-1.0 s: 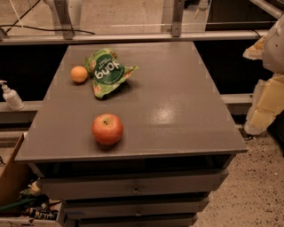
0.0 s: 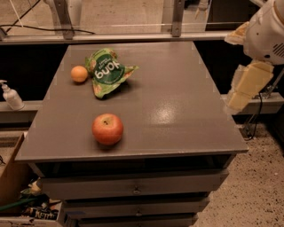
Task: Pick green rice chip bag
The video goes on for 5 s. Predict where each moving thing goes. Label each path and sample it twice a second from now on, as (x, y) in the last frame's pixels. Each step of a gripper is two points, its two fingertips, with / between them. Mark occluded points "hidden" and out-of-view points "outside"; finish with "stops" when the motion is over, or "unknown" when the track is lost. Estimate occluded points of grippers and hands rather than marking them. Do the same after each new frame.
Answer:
robot gripper: (231, 111)/(226, 39) (201, 107)/(199, 39) (172, 102)/(172, 39) (170, 103)/(171, 40) (165, 106)/(170, 44) (152, 101)/(159, 44) (138, 96)/(149, 44) (126, 92)/(139, 44) (114, 90)/(130, 47) (106, 90)/(123, 52) (102, 87)/(117, 56)

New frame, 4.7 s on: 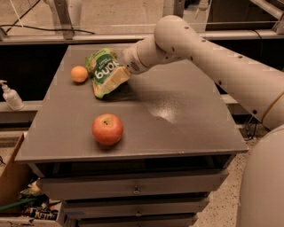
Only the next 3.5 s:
green rice chip bag: (109, 73) (107, 73) (106, 74) (106, 73) (106, 72) (110, 67) (114, 63) (117, 59)
small orange: (79, 74) (77, 74) (76, 74) (70, 72) (64, 70) (67, 71) (69, 72) (71, 73)
robot gripper: (103, 90)/(120, 54) (101, 86)/(116, 57) (99, 83)/(111, 61) (102, 79)/(110, 62) (105, 70)/(108, 64) (109, 65)/(112, 59) (113, 59)/(116, 53) (115, 56)/(118, 49)

